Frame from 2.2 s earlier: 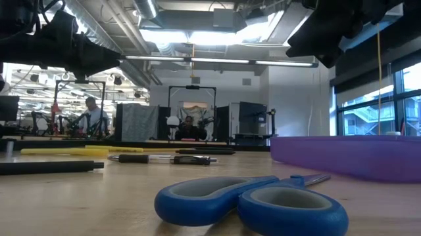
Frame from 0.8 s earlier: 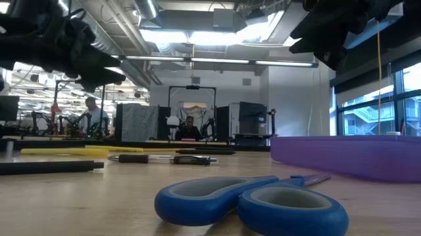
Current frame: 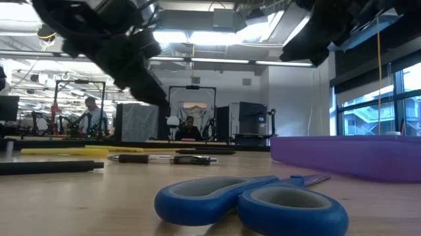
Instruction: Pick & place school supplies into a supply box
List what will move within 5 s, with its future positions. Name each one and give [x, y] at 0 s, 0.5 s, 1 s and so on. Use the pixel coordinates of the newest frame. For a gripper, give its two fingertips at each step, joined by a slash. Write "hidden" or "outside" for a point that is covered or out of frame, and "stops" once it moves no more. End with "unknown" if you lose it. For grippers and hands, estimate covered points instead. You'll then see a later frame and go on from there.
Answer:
clear pen with black grip: [163, 159] [163, 159] [163, 159] [177, 136] [213, 77] [236, 35] [237, 20] [239, 7] [240, 3] [242, 3] [245, 4]
robot's left gripper: [172, 107]/[167, 99] [194, 141]/[187, 137] [187, 167]/[180, 170] [186, 166]/[185, 166] [238, 80]/[238, 79] [253, 19]/[253, 18] outside outside outside outside outside
robot's right gripper: [284, 53]/[281, 60] [298, 77]/[295, 82] [299, 79]/[296, 83] [293, 71]/[291, 76] [277, 47]/[273, 52] [278, 17]/[270, 26] outside/[259, 7] outside outside outside outside

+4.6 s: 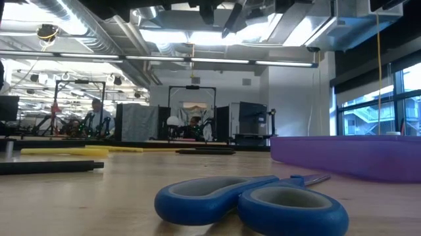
clear pen with black grip: [242, 3] [246, 4] [259, 42] [292, 91] [332, 122] [344, 132] hidden hidden hidden hidden hidden
robot's left gripper: outside outside [237, 67]/[238, 63] [198, 110]/[196, 104] [137, 133]/[132, 125] [95, 141]/[86, 132] [77, 150]/[67, 145] [87, 149]/[79, 146] [83, 147]/[73, 141] [91, 148]/[78, 138] [90, 163]/[74, 159]
robot's right gripper: outside outside [257, 8]/[255, 14] [277, 67]/[277, 73] [312, 108]/[314, 112] [319, 114]/[321, 119] [325, 145]/[327, 147] stops

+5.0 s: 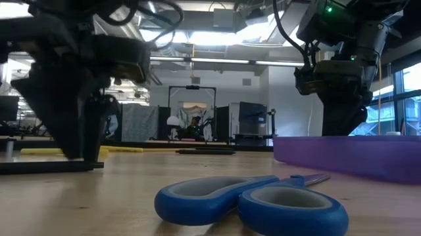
black pen: [47, 167] [50, 166] [53, 164] [85, 143] [158, 93] [232, 42] [264, 18] [269, 11] [282, 30] [322, 92] [340, 122]
robot's left gripper: [90, 163]/[74, 159] [88, 176]/[78, 178] [91, 175]/[89, 175] [178, 127]/[177, 127] [260, 44]/[259, 43] outside outside outside outside [225, 108]/[227, 107] [208, 123]/[208, 123]
robot's right gripper: [324, 144]/[329, 149] [324, 144]/[329, 149] [319, 133]/[324, 140] [289, 75]/[285, 87] [299, 44]/[284, 57] [278, 12]/[267, 27] outside/[260, 5] outside [273, 18]/[272, 22] [302, 88]/[301, 91] [330, 125]/[331, 127]

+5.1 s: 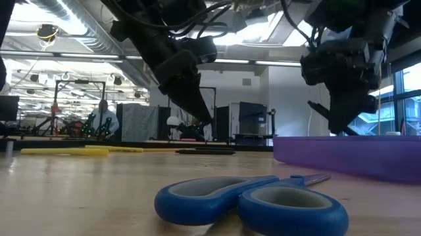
black pen: [343, 126] [347, 137] [346, 139] hidden hidden hidden hidden hidden hidden hidden hidden
yellow pen: [64, 151] [64, 151] [64, 151] [64, 151] [64, 151] [64, 151] [64, 151] [64, 151] [64, 151] [62, 152] [90, 148]
robot's left gripper: [208, 123]/[208, 123] [208, 123]/[208, 123] [207, 123]/[208, 123] [185, 135]/[185, 136] [137, 147]/[135, 149] [127, 142]/[126, 145] [120, 145]/[118, 150] [114, 143]/[114, 148] [86, 149]/[85, 154] [87, 154]/[86, 156] [111, 150]/[110, 150]
robot's right gripper: [332, 132]/[333, 134] [340, 150]/[342, 152] [339, 150]/[342, 152] [347, 149]/[351, 153] [354, 147]/[357, 153] [353, 147]/[356, 153] [353, 147]/[355, 153] [353, 147]/[355, 153] [353, 147]/[355, 153] [346, 145]/[347, 150] [331, 126]/[331, 132]

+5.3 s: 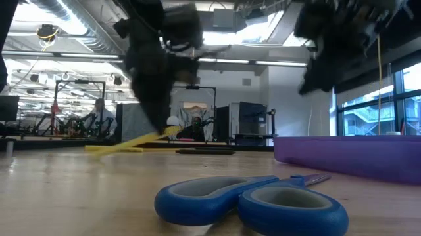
yellow pen: [136, 142] [266, 96] [337, 151] [366, 172] [366, 172] [366, 172] [366, 172] [366, 172] [366, 172] [366, 172] [361, 171]
robot's left gripper: [164, 133]/[163, 131] [251, 39]/[249, 35] [250, 23]/[250, 23] [251, 34]/[250, 33] [241, 71]/[241, 71] [236, 76]/[236, 75] [228, 83]/[228, 83] [225, 86]/[225, 85] [222, 88]/[222, 87] [220, 90]/[220, 90] [219, 90]/[219, 90]
robot's right gripper: [304, 84]/[299, 92] [313, 44]/[302, 54] [307, 48]/[291, 68] [326, 53]/[310, 79] [383, 27]/[375, 56] outside outside outside outside outside outside

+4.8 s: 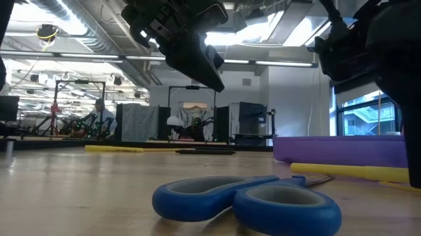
yellow pen: [366, 172] [357, 152] [363, 81] [386, 71] [388, 103] [387, 120] [387, 137] hidden hidden hidden hidden
robot's left gripper: [220, 90]/[219, 90] [212, 95]/[212, 95] [198, 102]/[198, 102] [197, 102]/[197, 102] [191, 109]/[191, 109] [191, 109]/[191, 109] [191, 109]/[191, 109] [190, 110]/[190, 109] [161, 123]/[161, 122] [166, 122]/[166, 122] [166, 121]/[166, 121]
robot's right gripper: outside outside outside outside outside outside [385, 144]/[387, 143] [376, 147]/[380, 147] [332, 110]/[331, 110] [311, 57]/[276, 65] [298, 107]/[246, 103]

